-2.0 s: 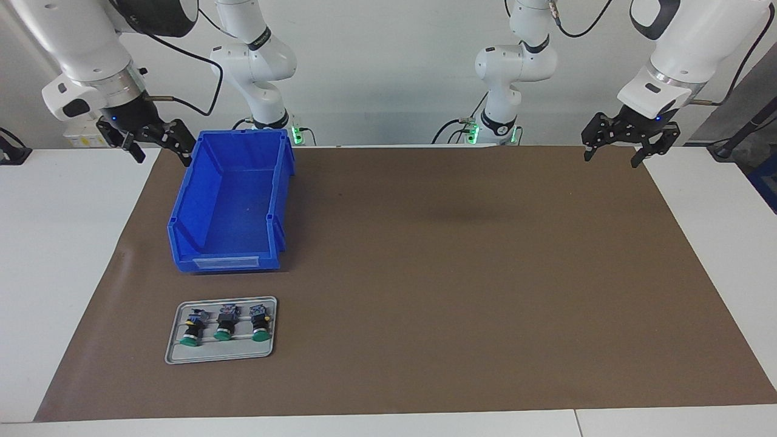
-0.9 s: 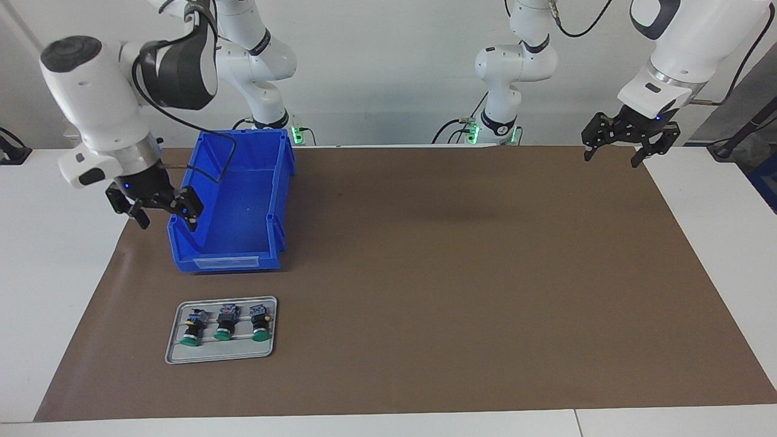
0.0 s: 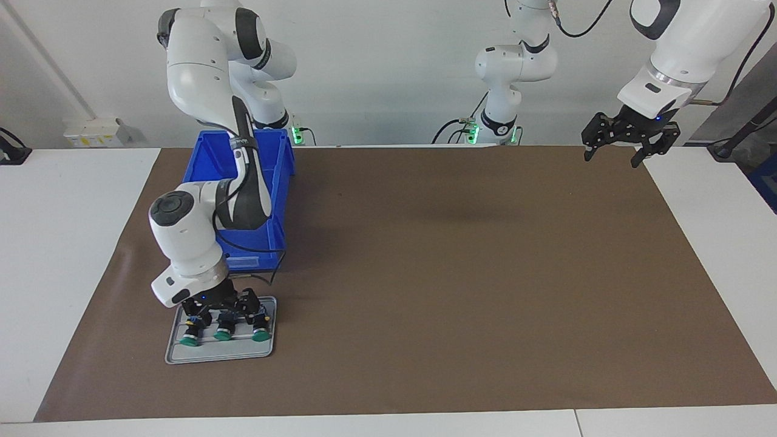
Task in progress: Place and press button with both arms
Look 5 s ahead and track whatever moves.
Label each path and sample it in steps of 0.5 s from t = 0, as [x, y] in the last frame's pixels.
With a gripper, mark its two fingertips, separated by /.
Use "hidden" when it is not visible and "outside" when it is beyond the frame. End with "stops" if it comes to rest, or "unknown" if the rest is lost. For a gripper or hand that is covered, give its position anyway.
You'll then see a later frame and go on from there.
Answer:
green-capped push button: [226, 322] [226, 322] [227, 323] [223, 322] [263, 303] [352, 270] [408, 248] [419, 242] stops
robot's left gripper: [590, 157]/[635, 162] [590, 157]/[635, 162] [590, 157]/[635, 162] [590, 157]/[635, 162] [590, 157]/[635, 162] [590, 157]/[635, 162] [590, 157]/[635, 162] [590, 157]/[635, 162] [582, 153]/[626, 159] [549, 158]/[592, 173] [499, 170]/[531, 195]
robot's right gripper: [210, 322]/[248, 321] [211, 324]/[247, 323] [219, 324]/[236, 324] [216, 321]/[232, 323] [251, 299]/[261, 309] [354, 264]/[357, 277] [413, 243]/[414, 254] [416, 235]/[417, 245] [418, 223]/[424, 246] [373, 223]/[389, 246] [284, 217]/[309, 239]

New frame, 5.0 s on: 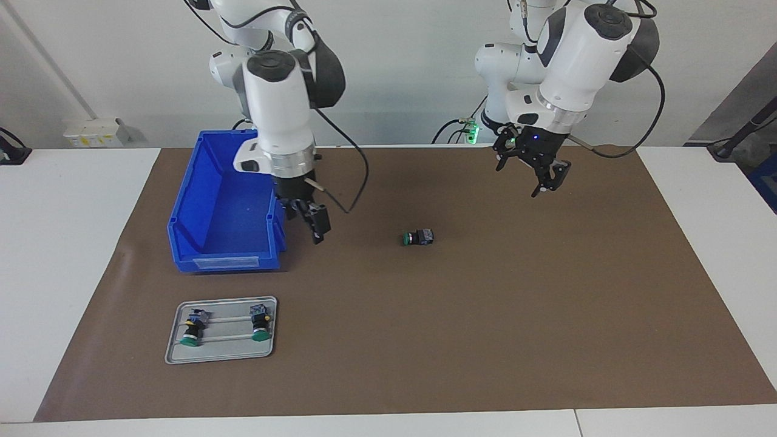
green-capped push button: [419, 238] [419, 238] [419, 238] [419, 238] [419, 238] [419, 238] [418, 239] [439, 241] [461, 243] stops
robot's left gripper: [502, 170]/[535, 194] [456, 184]/[478, 210] [429, 210]/[446, 235] [412, 221]/[425, 246] [405, 229]/[416, 254] [401, 231]/[410, 255] [403, 239]/[408, 250] [410, 242]/[416, 253] [451, 239]/[459, 252] [462, 240]/[470, 254] [450, 243]/[460, 256]
robot's right gripper: [292, 218]/[317, 240] [191, 188]/[225, 203] [150, 157]/[192, 163] [152, 149]/[197, 155] stops

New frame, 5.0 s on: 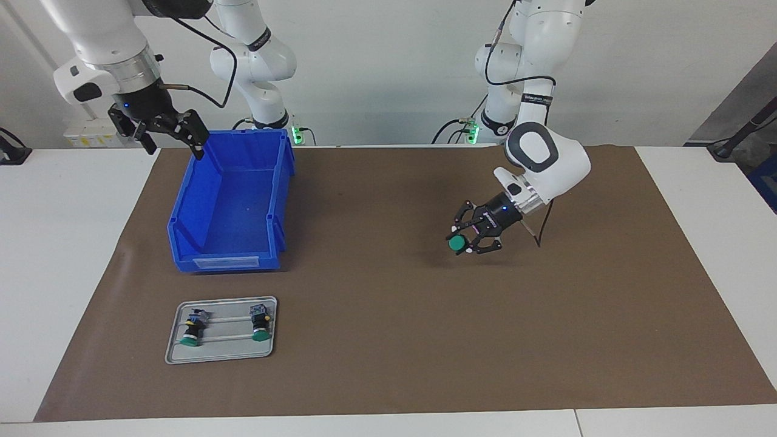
green-capped push button: [464, 244] [440, 233] [429, 225] [423, 220] stops
robot's left gripper: [449, 242]/[458, 255] [427, 229]/[436, 242] [417, 220]/[425, 233] [413, 213]/[420, 226] [414, 211]/[421, 224] [415, 209]/[423, 225] [415, 207]/[424, 225] [416, 200]/[427, 225] [445, 196]/[460, 222] [477, 197]/[492, 223] [471, 199]/[484, 215]

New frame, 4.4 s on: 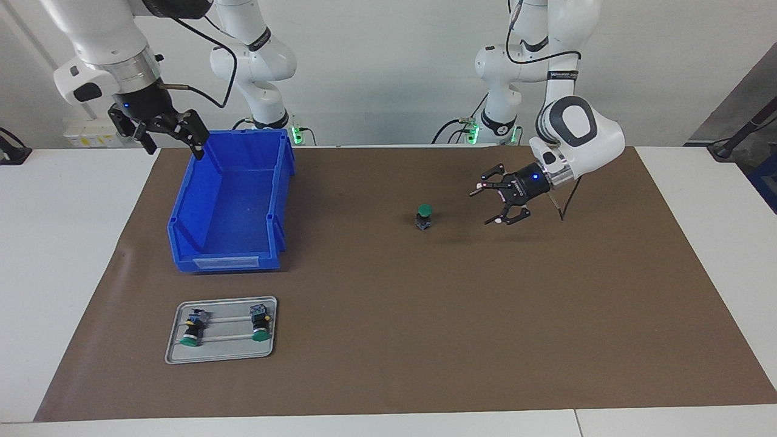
robot's left gripper: [471, 198]/[485, 223] [476, 196]/[492, 218] [453, 209]/[454, 211] [429, 204]/[430, 205] [430, 204]/[431, 204] [428, 209]/[428, 209] [427, 209]/[427, 209] [421, 209]/[438, 214] [457, 214]/[491, 219] [532, 218]/[569, 221] [579, 185]/[621, 188]

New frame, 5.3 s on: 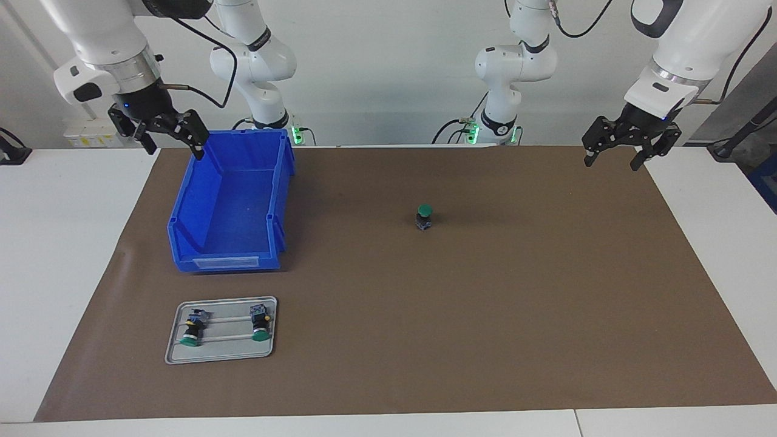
robot's right gripper: [155, 151]/[199, 156] [155, 151]/[199, 156] [155, 151]/[199, 156] [155, 151]/[199, 156] [155, 151]/[199, 156] [155, 151]/[199, 156] [155, 151]/[199, 156] [172, 154]/[214, 156] [285, 181]/[325, 182] [392, 203]/[426, 207] [415, 217]/[447, 221]

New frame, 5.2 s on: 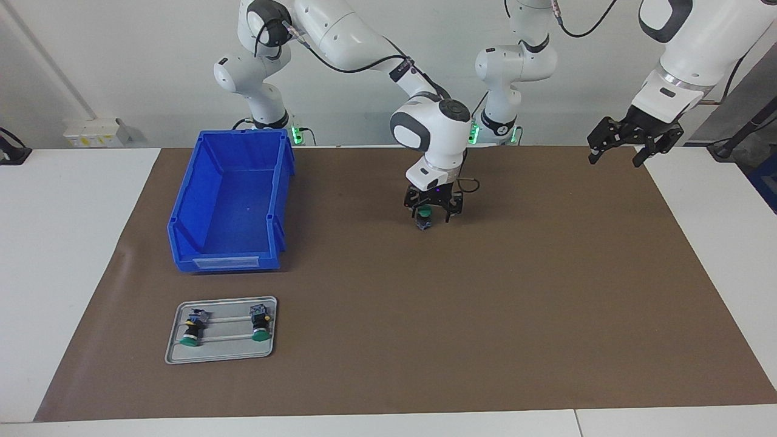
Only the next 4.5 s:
green-capped push button: [424, 217] [424, 218] [423, 220] [390, 223] [272, 228] [219, 231] [238, 233] stops
robot's right gripper: [415, 217]/[445, 221] [411, 217]/[440, 221] [418, 220]/[431, 222] [393, 222]/[409, 225] [251, 222]/[269, 224] [214, 236]/[230, 238] [232, 234]/[246, 236] [213, 224]/[246, 229] [179, 181]/[218, 187] [143, 135]/[188, 141]

